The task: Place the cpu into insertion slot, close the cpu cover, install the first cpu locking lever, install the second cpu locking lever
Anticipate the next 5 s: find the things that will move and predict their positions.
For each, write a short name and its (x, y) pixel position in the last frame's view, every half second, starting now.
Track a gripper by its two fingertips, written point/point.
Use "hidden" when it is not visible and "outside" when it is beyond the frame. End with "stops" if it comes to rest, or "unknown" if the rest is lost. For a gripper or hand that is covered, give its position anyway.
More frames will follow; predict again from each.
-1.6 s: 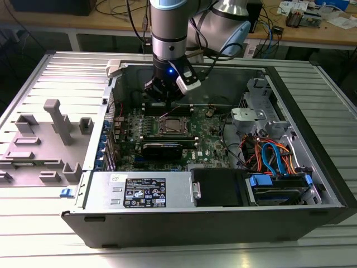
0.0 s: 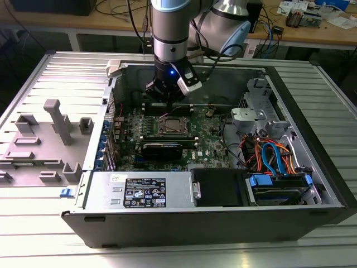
gripper: (169, 111)/(169, 111) (170, 111)/(170, 111) (171, 111)/(171, 112) (173, 112)/(173, 112) (174, 113)/(174, 113) (175, 113)/(175, 113) (176, 114)/(176, 114) (177, 115)/(177, 115) stops

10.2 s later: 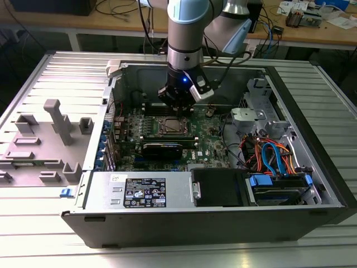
gripper: (179, 115)/(179, 115) (179, 116)/(179, 116) (179, 117)/(179, 117) (179, 117)/(179, 117) (180, 116)/(179, 116) (180, 117)/(180, 117) (180, 121)/(180, 121) (180, 120)/(180, 120) (180, 120)/(180, 120) (181, 124)/(180, 124) (181, 125)/(181, 125)

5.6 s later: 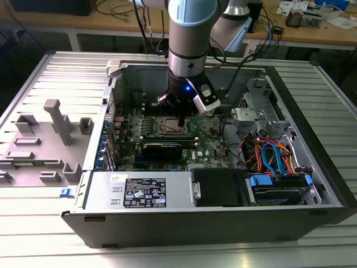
gripper: (181, 124)/(181, 124) (181, 125)/(181, 125) (181, 128)/(180, 128) (178, 129)/(178, 129) (177, 130)/(177, 130) (175, 130)/(174, 130) (172, 130)/(172, 130) stops

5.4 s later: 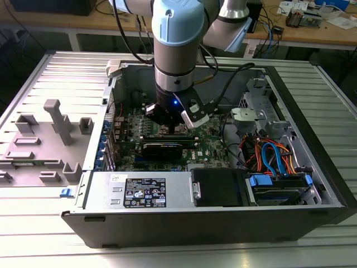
gripper: (172, 130)/(172, 130) (172, 131)/(171, 131) (171, 131)/(170, 131) (168, 130)/(168, 130) (166, 131)/(165, 131) (160, 131)/(160, 131) stops

